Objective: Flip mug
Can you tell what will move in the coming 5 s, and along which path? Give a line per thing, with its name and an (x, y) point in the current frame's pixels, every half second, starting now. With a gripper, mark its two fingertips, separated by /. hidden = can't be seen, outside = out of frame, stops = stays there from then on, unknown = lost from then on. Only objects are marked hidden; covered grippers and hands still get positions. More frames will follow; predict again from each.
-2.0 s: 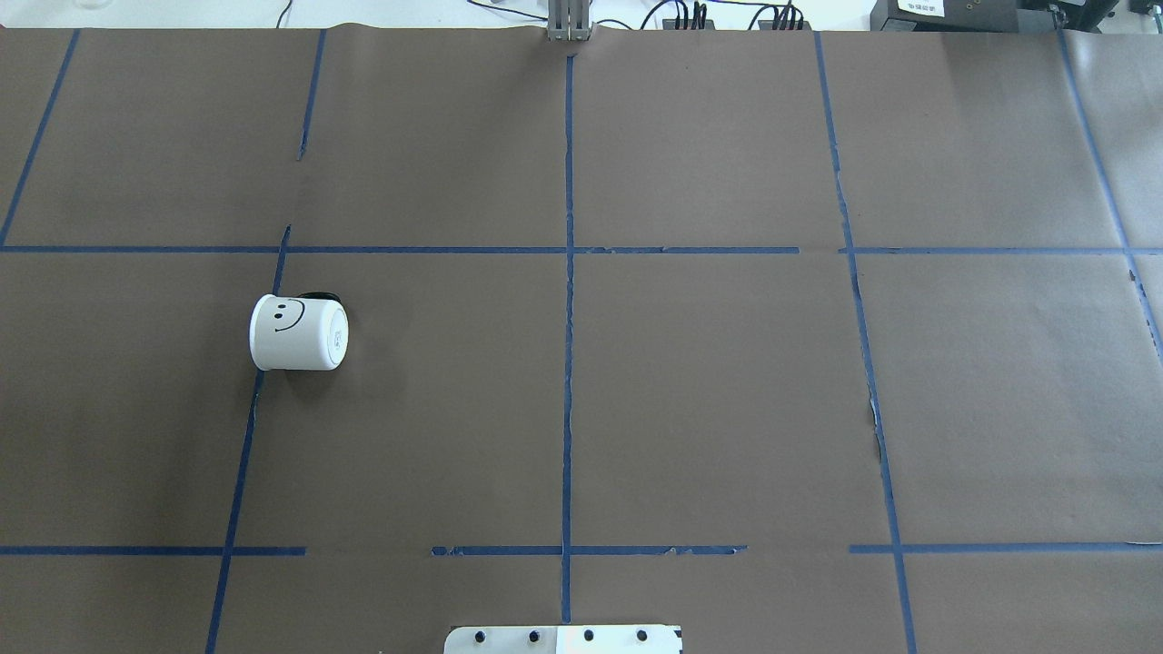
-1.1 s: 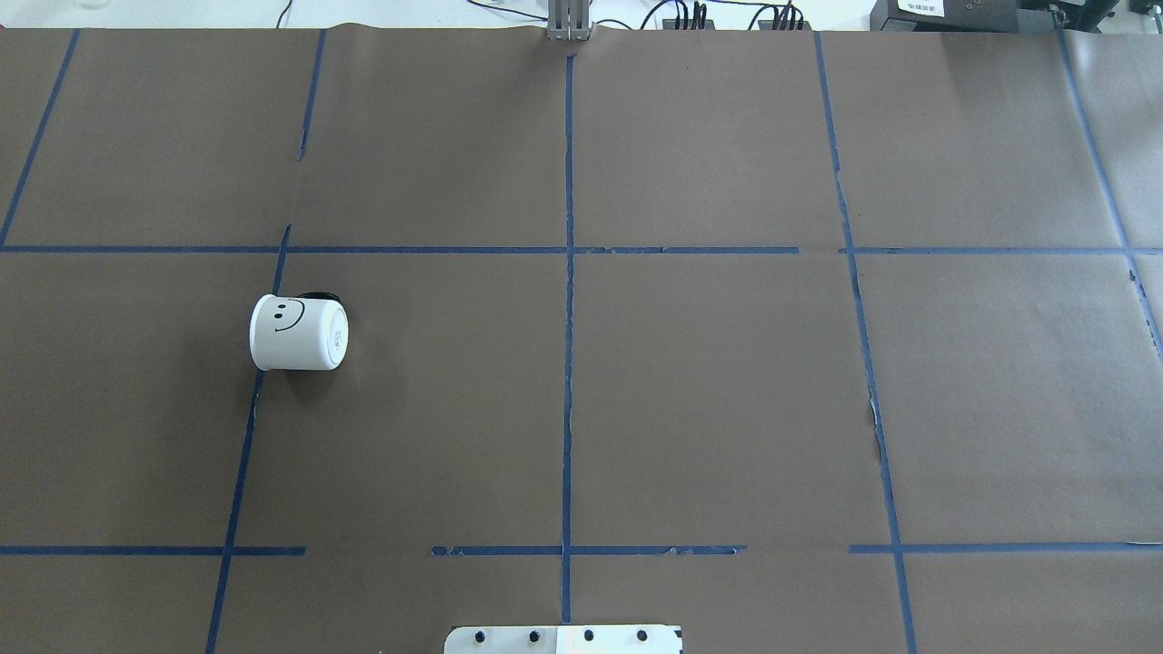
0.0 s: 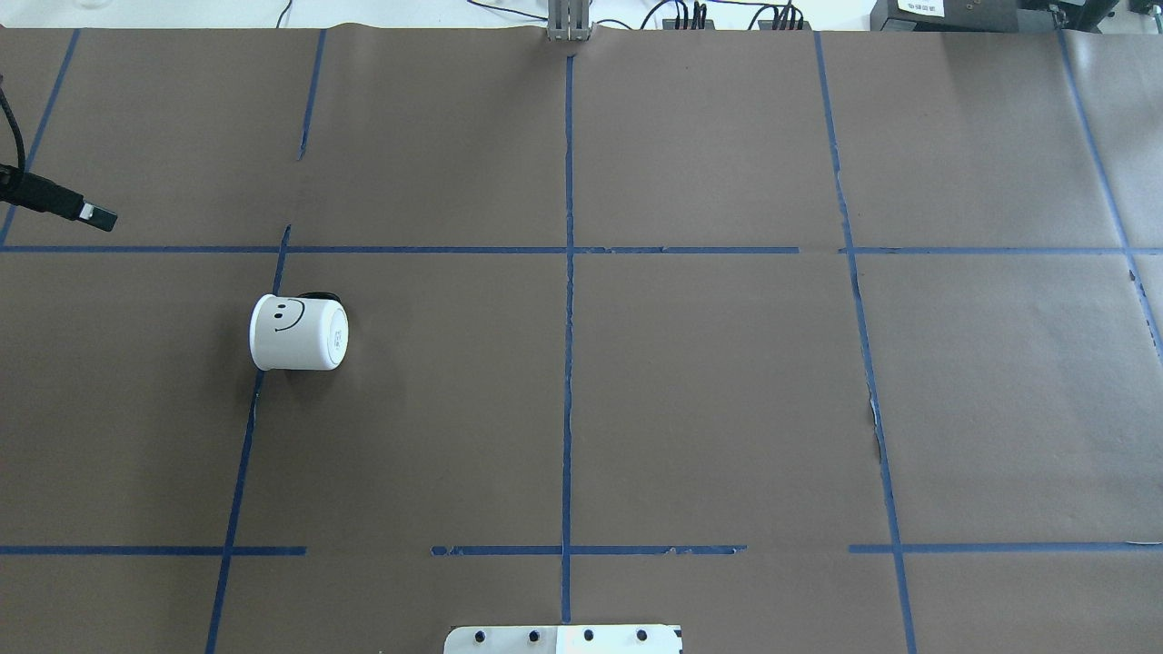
robot's left gripper: (74, 212)/(108, 224) (85, 219)/(119, 223) (89, 235)/(117, 235) (97, 237)/(121, 237) (156, 257)/(178, 246) (189, 272)/(207, 253) (234, 295)/(249, 271) (262, 313)/(276, 288) (278, 325)/(292, 301) (299, 320)/(304, 312) (310, 316)/(311, 314)

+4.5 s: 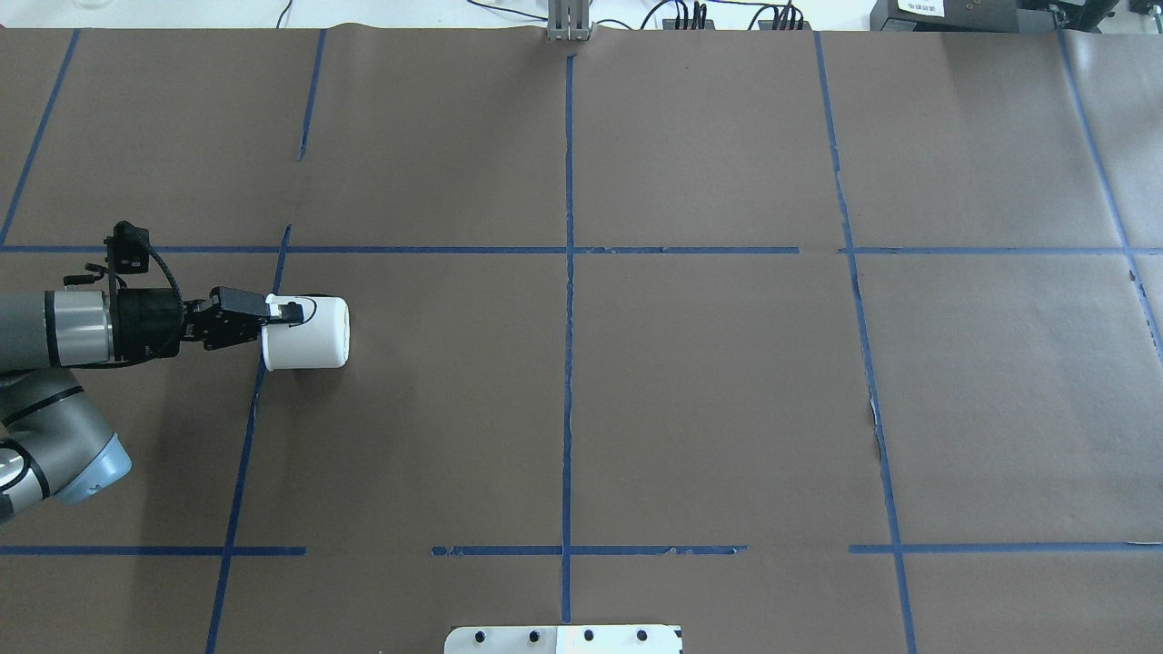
white smiley mug: (305, 332) (309, 331) (343, 322) (395, 299) (459, 278) (518, 280) (571, 300) (576, 316) (568, 326) stops
robot's left gripper: (298, 320)/(304, 311) (310, 315)/(311, 314) (343, 312)/(345, 311) (403, 280)/(405, 278) (478, 244)/(481, 242) (556, 261)/(560, 260) (605, 287)/(610, 286) (608, 313)/(612, 313) (598, 322)/(602, 322) (575, 323)/(607, 326) (569, 316)/(640, 322)

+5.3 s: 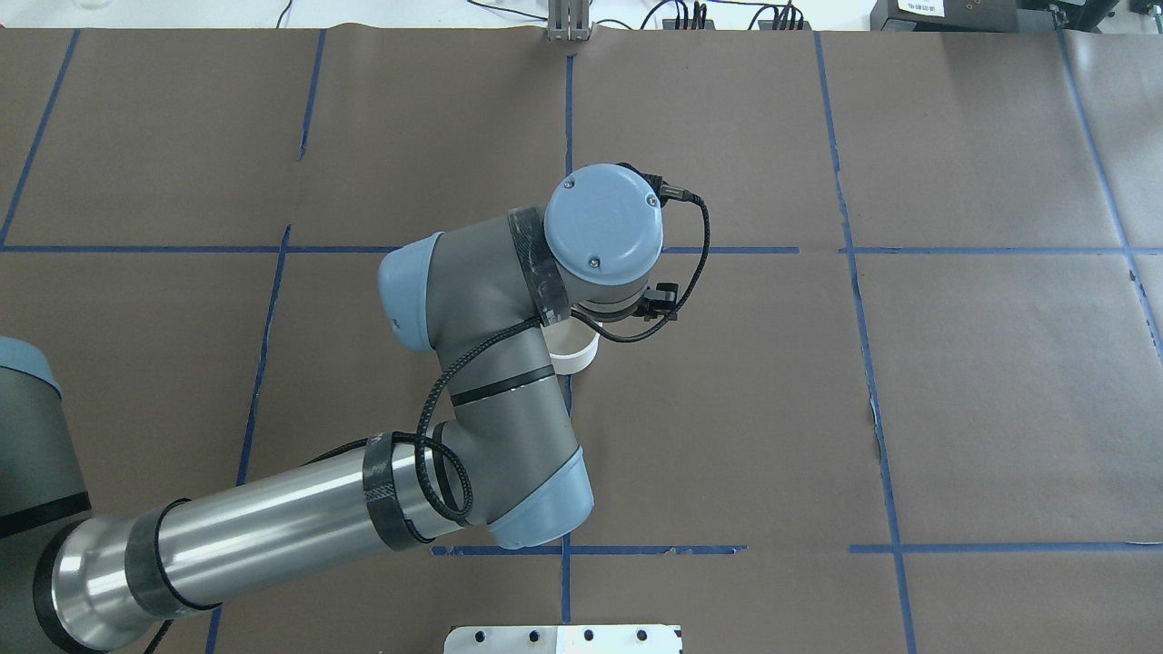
robot's left gripper: (568, 300)/(641, 312) (487, 231)/(562, 253) (379, 184)/(453, 205) (204, 152)/(276, 171) outside/(53, 166) outside outside outside outside outside outside

